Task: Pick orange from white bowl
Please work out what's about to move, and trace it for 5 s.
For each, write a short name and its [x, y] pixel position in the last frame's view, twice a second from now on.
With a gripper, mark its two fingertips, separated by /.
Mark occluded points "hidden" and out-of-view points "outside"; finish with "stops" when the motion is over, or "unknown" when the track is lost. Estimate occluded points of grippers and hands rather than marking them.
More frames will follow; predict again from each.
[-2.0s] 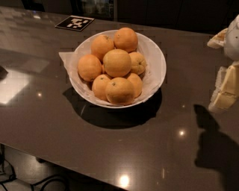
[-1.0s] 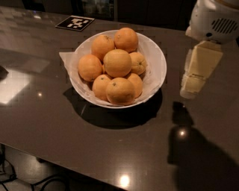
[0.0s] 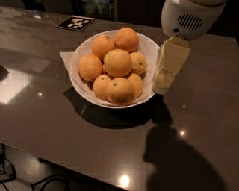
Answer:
robot gripper: [158, 91]/[165, 28] [142, 85]/[154, 26] [126, 78]/[143, 23] [112, 73]/[138, 22] [104, 69]/[142, 26] [105, 70]/[138, 35] [106, 71]/[135, 43] [106, 75]/[134, 48] [109, 75]/[134, 52] [111, 74]/[133, 53] [112, 73]/[133, 54]

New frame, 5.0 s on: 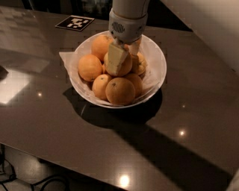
yellowish orange: [118, 63] [119, 62] [124, 62] [137, 64] [149, 68] stops
robot gripper: [112, 73]/[133, 54] [114, 72]/[132, 54] [121, 70]/[136, 52] [130, 61]/[140, 47] [136, 50]/[137, 44] [135, 51]/[137, 43] [133, 53]/[138, 40] [132, 65]/[145, 26] [131, 69]/[147, 22] [131, 68]/[150, 23] [131, 68]/[155, 26]

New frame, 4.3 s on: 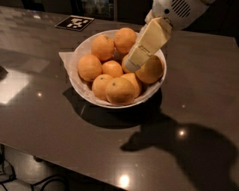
yellowish orange: [149, 68] [150, 69] [150, 69] [150, 69] [150, 69] [150, 69] [150, 69] [150, 69] [150, 69] [150, 69] [155, 61]
robot gripper: [130, 68]/[148, 22] [131, 68]/[153, 25] [131, 68]/[158, 29] [132, 69]/[161, 34] [133, 72]/[162, 41] [134, 75]/[162, 47] [137, 78]/[161, 52] [139, 80]/[161, 57] [141, 79]/[160, 60] [141, 78]/[160, 60] [146, 70]/[162, 52]

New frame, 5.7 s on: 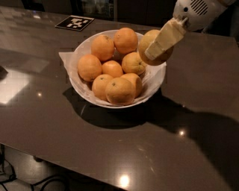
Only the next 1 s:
yellowish orange: [156, 48] [161, 43] [167, 40]
robot gripper: [150, 56]/[161, 38] [156, 51]/[165, 34] [162, 49]/[171, 31]

